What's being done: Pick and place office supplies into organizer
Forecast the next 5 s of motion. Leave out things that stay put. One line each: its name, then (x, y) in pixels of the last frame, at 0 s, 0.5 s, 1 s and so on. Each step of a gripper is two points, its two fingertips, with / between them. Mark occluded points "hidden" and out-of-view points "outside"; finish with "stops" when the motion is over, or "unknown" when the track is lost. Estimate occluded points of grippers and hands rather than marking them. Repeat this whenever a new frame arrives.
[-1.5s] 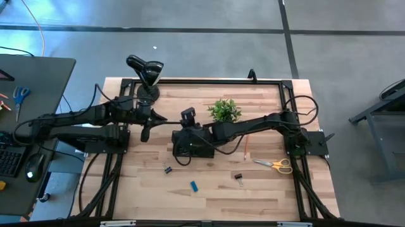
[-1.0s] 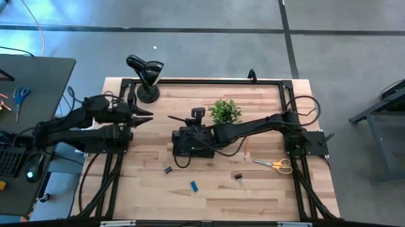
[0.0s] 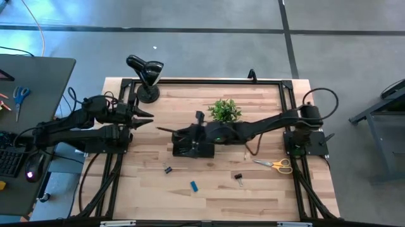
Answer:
black pen: (173, 131) (177, 129) (181, 127) (184, 125) (183, 126) (182, 128) (181, 129) (181, 129) (182, 129) (182, 131) (182, 134)
robot's left gripper: (154, 117)/(154, 120) (157, 118)/(156, 121) (171, 122)/(170, 126) (172, 123)/(171, 126) (173, 122)/(173, 124) (175, 124)/(175, 125) (176, 125)/(176, 125) (176, 126)/(176, 126) (161, 118)/(160, 120) stops
robot's right gripper: (177, 133)/(177, 132) (189, 128)/(189, 127) (187, 128)/(187, 126) (186, 126)/(186, 125) (185, 129)/(185, 127) (185, 129)/(186, 128) (177, 132)/(178, 130) (176, 128)/(176, 126) (177, 129)/(177, 128) stops

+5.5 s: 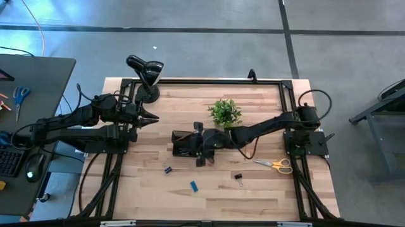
robot's right gripper: (182, 148)/(182, 143) (217, 151)/(218, 147) (239, 160)/(242, 156) (257, 163)/(259, 160) (274, 176)/(277, 173) (280, 174)/(283, 171) (277, 175)/(279, 172) (275, 171)/(275, 171) (273, 171)/(273, 171) (277, 172)/(279, 168) (280, 173)/(283, 167)

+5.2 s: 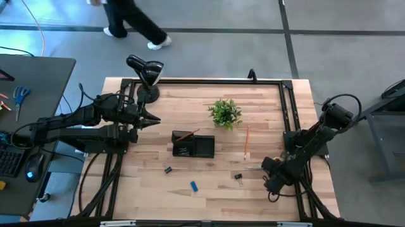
yellow-handled scissors: (269, 168) (265, 166) (248, 152) (225, 141) (198, 132) (196, 121) stops
orange pencil: (247, 143) (249, 119) stops
robot's left gripper: (161, 120)/(160, 122) (161, 120)/(160, 122) (161, 120)/(160, 122) (161, 120)/(160, 122) (161, 120)/(160, 121) (161, 120)/(160, 121) (162, 117)/(162, 119) (171, 124)/(171, 125) (180, 125)/(181, 127) (182, 116)/(184, 125) (184, 121)/(186, 128)
robot's right gripper: (274, 174)/(276, 170) (270, 177)/(271, 176) (261, 159)/(261, 159) (233, 145)/(233, 144) (207, 133)/(207, 133) (207, 119)/(206, 119) (207, 119)/(206, 119) (206, 121)/(206, 120) (206, 120)/(206, 119) (205, 120)/(205, 120) (201, 120)/(201, 119)

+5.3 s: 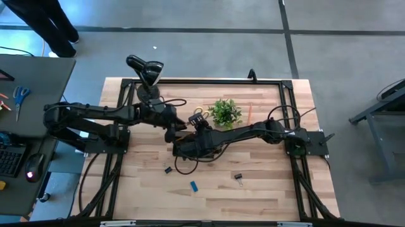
yellow-handled scissors: (195, 119) (195, 118) (195, 118) (196, 117) (191, 122) (189, 126) (189, 127) (188, 130) (189, 133) hidden hidden
robot's left gripper: (186, 125)/(187, 128) (186, 129)/(186, 129) (187, 127)/(187, 127) (187, 123)/(187, 123) (184, 125)/(184, 125) (183, 129)/(183, 129) (182, 130)/(182, 130) (182, 131)/(182, 131) (175, 131)/(172, 138) (158, 120)/(155, 130) (157, 121)/(155, 129)
robot's right gripper: (202, 121)/(202, 120) (203, 123)/(202, 122) (205, 126)/(204, 123) (204, 128)/(203, 123) (211, 116)/(215, 109) (198, 131)/(200, 123) (202, 130)/(204, 123) (201, 130)/(201, 129) (204, 133)/(204, 132) (202, 136)/(202, 136) (203, 130)/(203, 130)

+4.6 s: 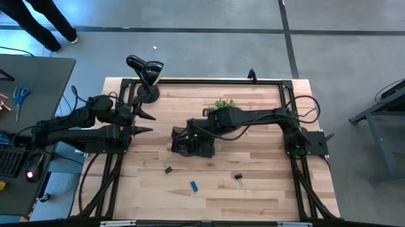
robot's left gripper: (156, 120)/(154, 129) (157, 121)/(155, 129) (157, 121)/(155, 129) (159, 121)/(157, 128) (165, 122)/(163, 130) (165, 123)/(164, 130) (165, 122)/(164, 129) (165, 122)/(163, 130) (166, 128)/(165, 134) (179, 113)/(180, 119) (188, 111)/(189, 118)
robot's right gripper: (202, 135)/(202, 134) (204, 129)/(204, 128) (204, 125)/(205, 124) (203, 127)/(203, 126) (199, 139)/(199, 134) (209, 144)/(210, 139) (206, 143)/(207, 139) (202, 153)/(203, 150) (201, 148)/(202, 144) (229, 131)/(230, 128) (241, 102)/(243, 100)

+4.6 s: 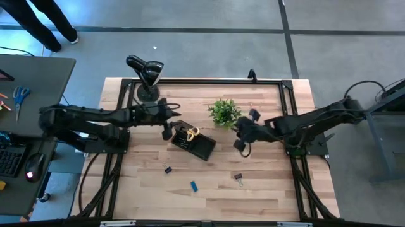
black pen: (185, 131) (185, 131) (185, 132) (185, 132) (183, 140) (181, 147) stops
yellow-handled scissors: (190, 133) (190, 134) (190, 134) (190, 135) (189, 142) (188, 147) stops
orange pencil: (249, 119) (249, 119) (249, 119) (249, 119) (249, 119) (249, 119) (249, 119) (249, 119) (248, 120) (245, 124) (245, 131)
black desk organizer: (193, 141) (193, 141) (193, 142) (193, 143) (192, 148) (192, 153) stops
robot's left gripper: (181, 116)/(182, 122) (187, 108)/(189, 114) (189, 109)/(191, 115) (185, 117)/(186, 123) (181, 128)/(182, 133) (179, 136)/(179, 140) (180, 129)/(180, 135) (185, 110)/(186, 117) stops
robot's right gripper: (231, 129)/(233, 126) (244, 98)/(247, 96) (250, 104)/(252, 102) (249, 99)/(252, 98) (245, 107)/(247, 105) (247, 108)/(250, 106) (247, 113)/(249, 112) (249, 119)/(252, 118) (246, 122)/(249, 121) (247, 126)/(247, 126) (249, 138)/(249, 138)

